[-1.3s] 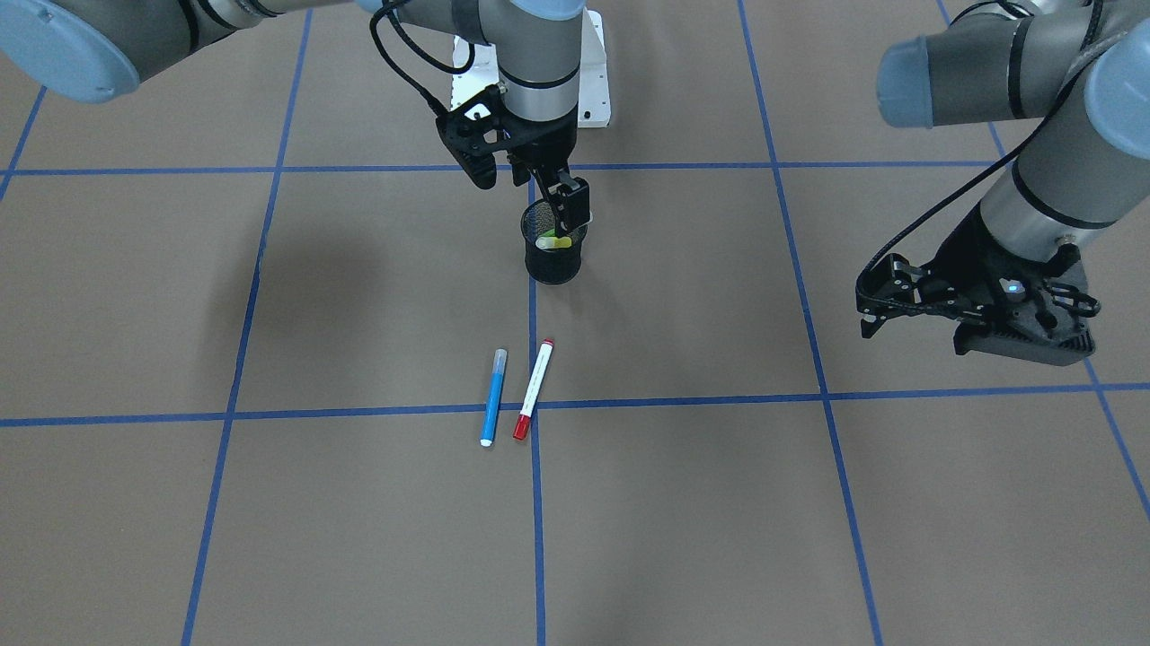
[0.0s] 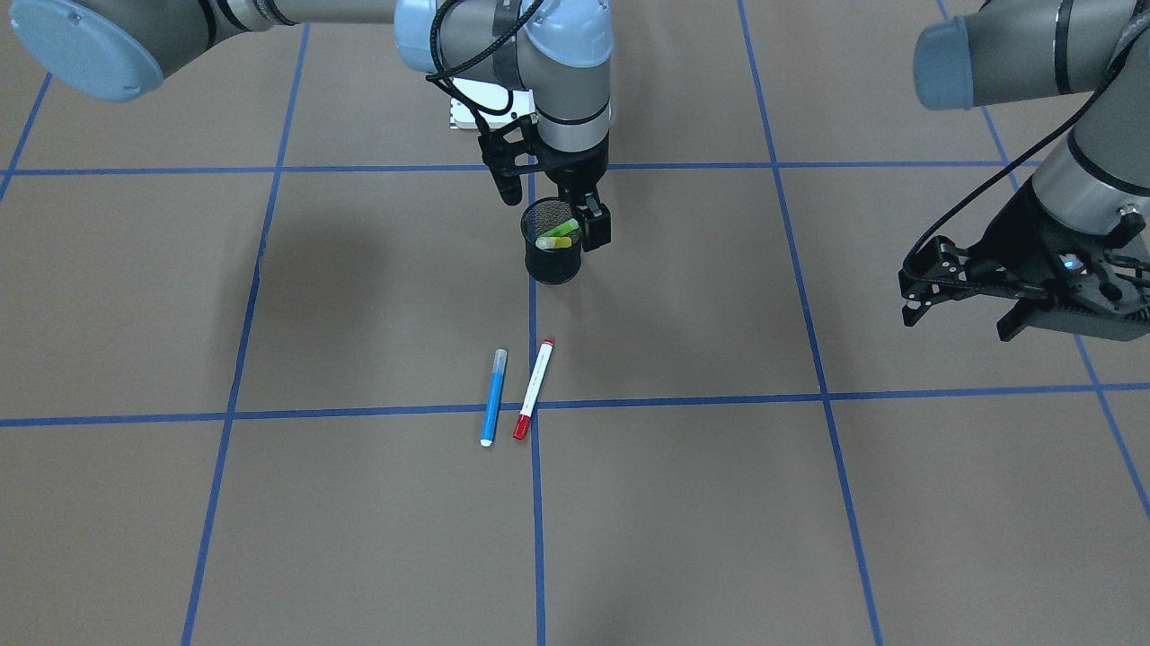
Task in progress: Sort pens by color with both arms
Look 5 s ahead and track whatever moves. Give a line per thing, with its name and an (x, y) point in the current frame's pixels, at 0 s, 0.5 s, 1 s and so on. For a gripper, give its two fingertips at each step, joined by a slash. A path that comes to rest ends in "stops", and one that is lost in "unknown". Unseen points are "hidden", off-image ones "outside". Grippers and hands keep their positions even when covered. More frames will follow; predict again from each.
robot's right gripper: (591, 248)/(569, 202) (596, 243)/(581, 203) (591, 239)/(579, 204) (576, 226)/(568, 200) (577, 223)/(569, 199) (576, 228)/(569, 203) (576, 233)/(569, 208) (585, 239)/(578, 214) (586, 231)/(582, 214) (584, 228)/(582, 218) (590, 215)/(588, 205)

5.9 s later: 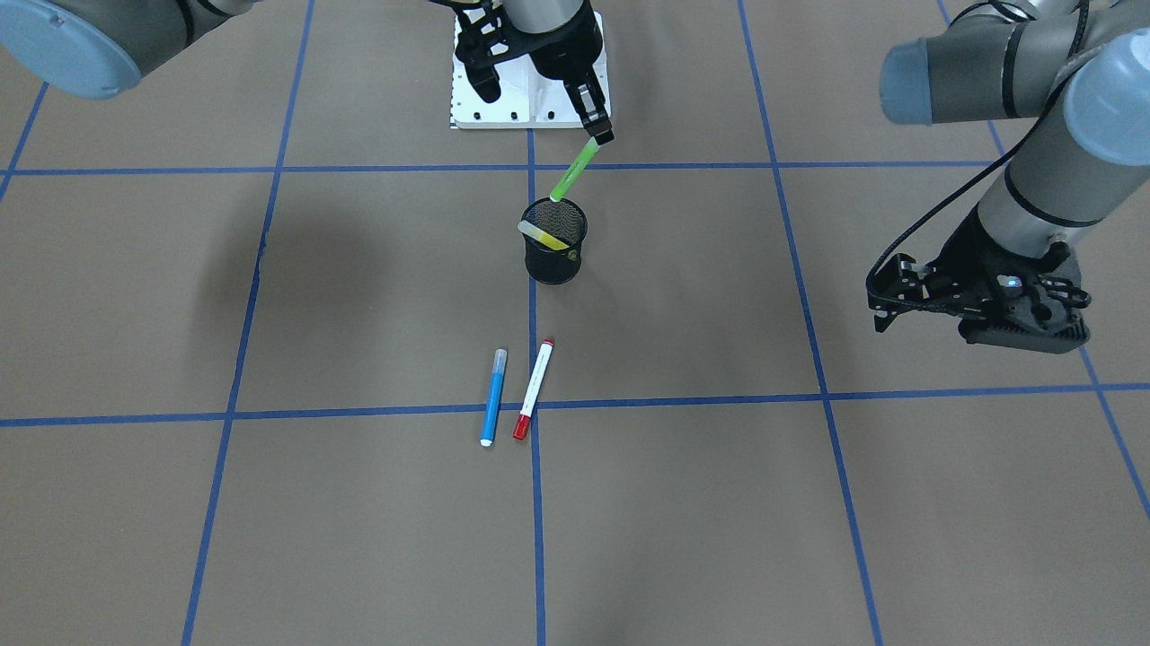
green marker pen: (577, 167) (591, 227) (606, 288) (613, 337) (610, 371) (607, 401) (601, 407) stops
robot's left gripper: (963, 336)/(880, 325) (932, 327)/(852, 317) (937, 302)/(859, 291) (938, 281)/(863, 271) (940, 280)/(866, 269) (940, 280)/(867, 269) (940, 279)/(867, 269) (930, 276)/(857, 266) (832, 263)/(761, 256) (711, 235)/(642, 225) (618, 205)/(550, 199)
robot's right gripper: (605, 142)/(601, 133) (630, 144)/(623, 137) (634, 230)/(622, 226) (631, 306)/(616, 304) (627, 359)/(613, 358) (616, 356)/(602, 355) (618, 352)/(602, 352) (627, 359)/(575, 361) (573, 369)/(498, 381) (472, 389)/(395, 404) (401, 410)/(321, 423)

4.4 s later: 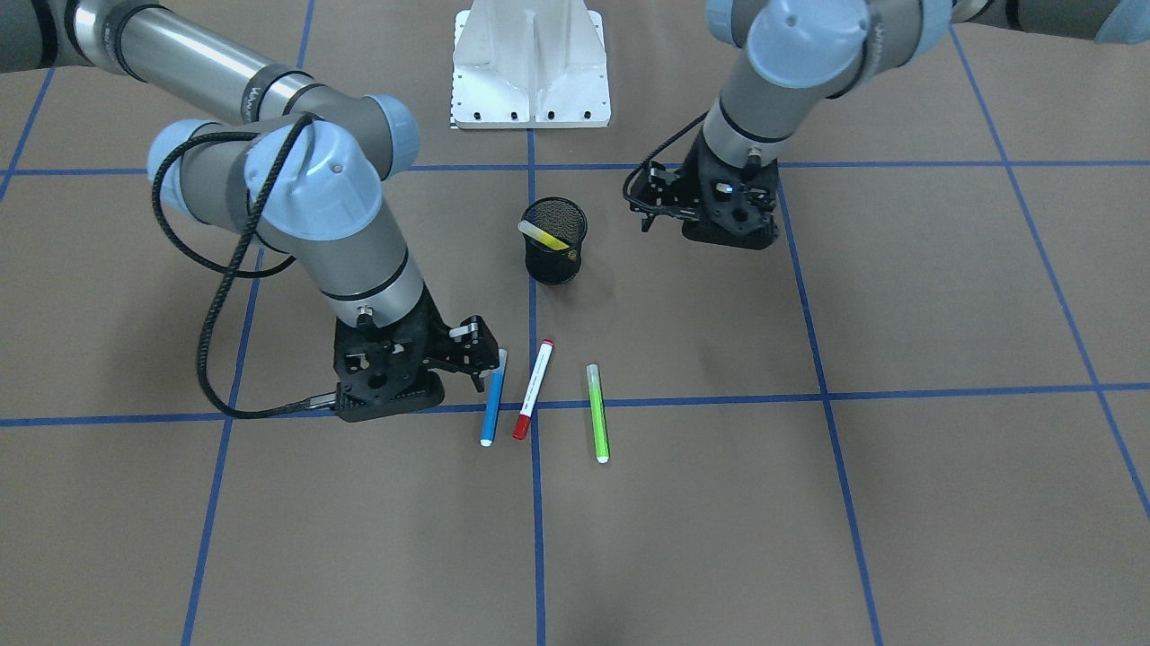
robot's left gripper: (723, 239)/(655, 229) (625, 207)/(558, 200) (568, 225)/(500, 220) (551, 233)/(490, 229) (552, 243)/(500, 241) (547, 244)/(500, 241) (547, 245)/(507, 243) (547, 245)/(513, 243) stops
robot's right gripper: (483, 385)/(406, 400) (405, 409)/(325, 422) (395, 409)/(314, 423) stops

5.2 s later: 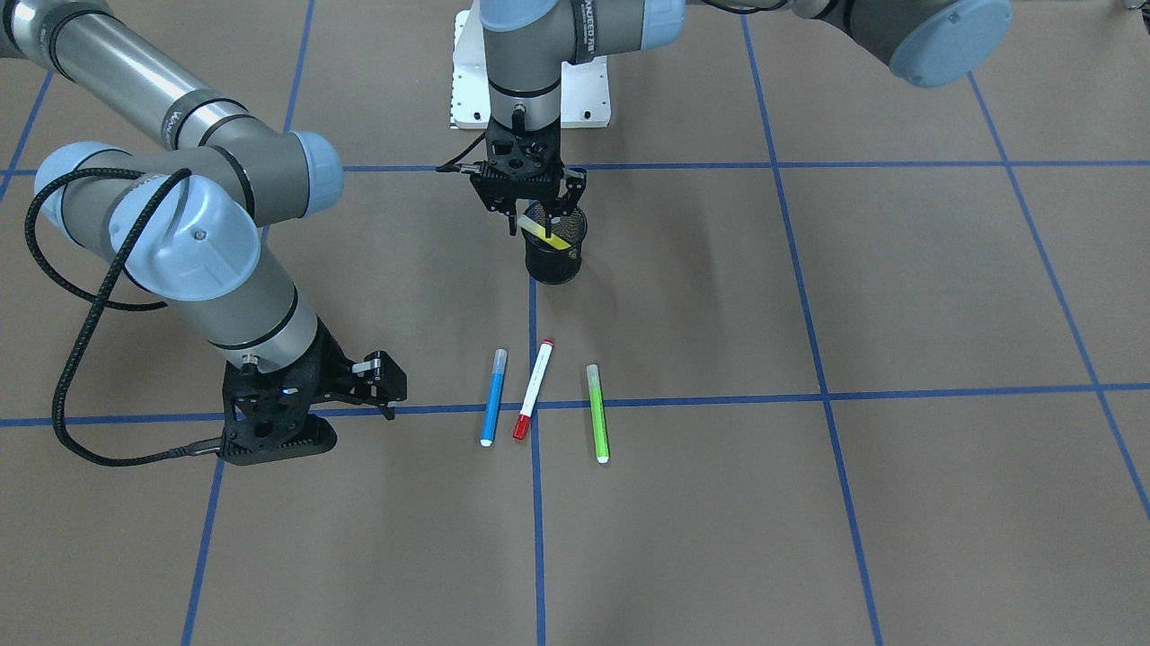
robot's left gripper: (547, 235)/(514, 233) (543, 226)/(511, 224) (544, 225)/(512, 222) (544, 225)/(513, 223) (546, 228)/(515, 226) (549, 233)/(519, 231) (553, 241)/(524, 239) (561, 253)/(533, 252) (572, 259)/(546, 258) (567, 259)/(553, 258) (563, 255)/(552, 254)

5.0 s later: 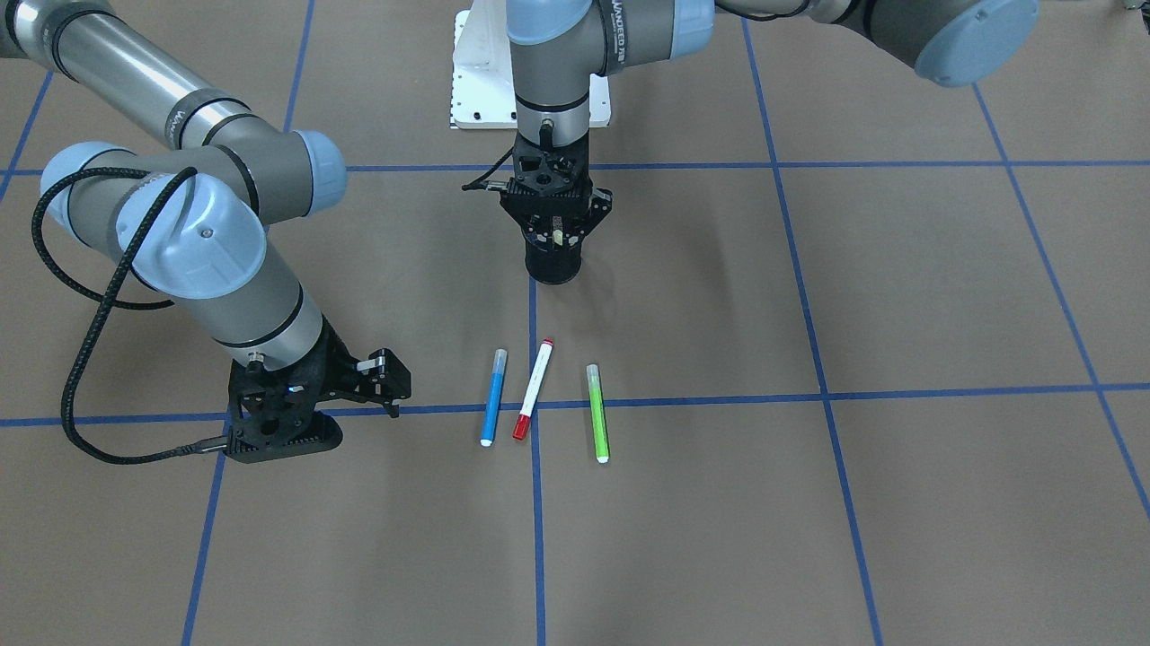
yellow marker pen: (557, 242) (560, 239) hidden hidden hidden hidden (681, 422) (671, 413) (656, 401) (641, 388) (638, 386)
robot's left gripper: (563, 255)/(552, 254) (569, 253)/(557, 253) (583, 251)/(570, 250) (621, 275)/(606, 274) (665, 387)/(651, 387) (675, 429)/(662, 431) (691, 442)/(678, 443) (666, 424)/(654, 425) (650, 408)/(638, 409) stops

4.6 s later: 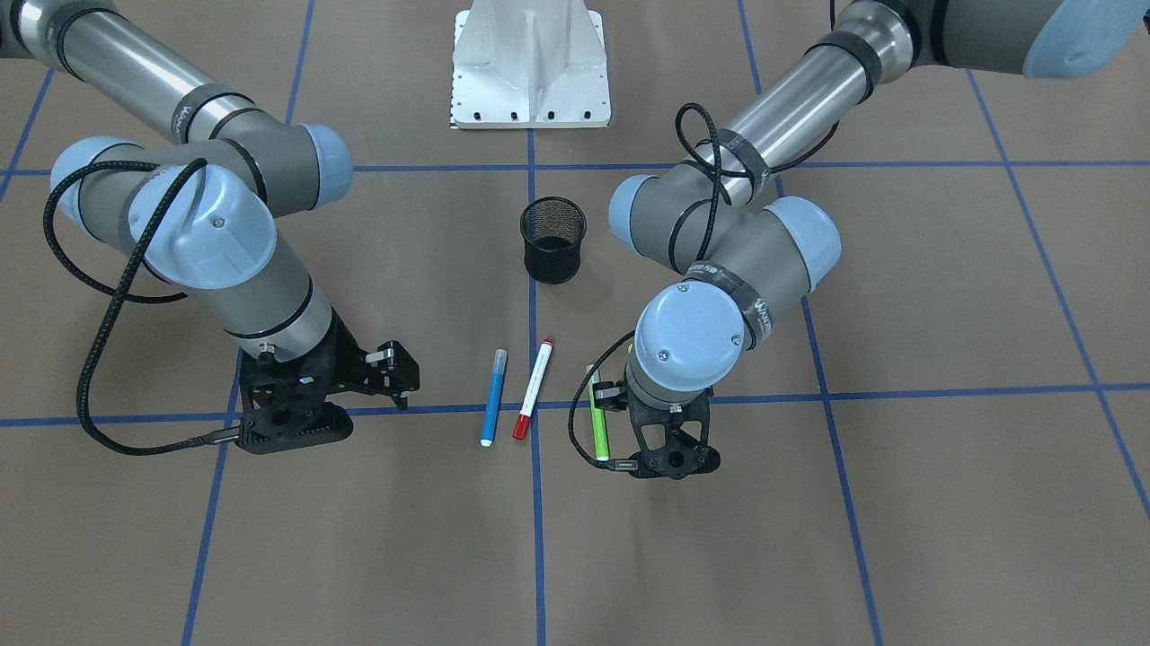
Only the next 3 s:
robot's left gripper: (648, 403)/(636, 404) (658, 406)/(630, 407) (795, 416)/(718, 414) (994, 425)/(911, 409) outside/(1076, 371) outside outside
robot's right gripper: (401, 404)/(323, 419) (398, 407)/(319, 421) (315, 428)/(231, 450) (165, 455)/(73, 480) (17, 446)/outside outside outside

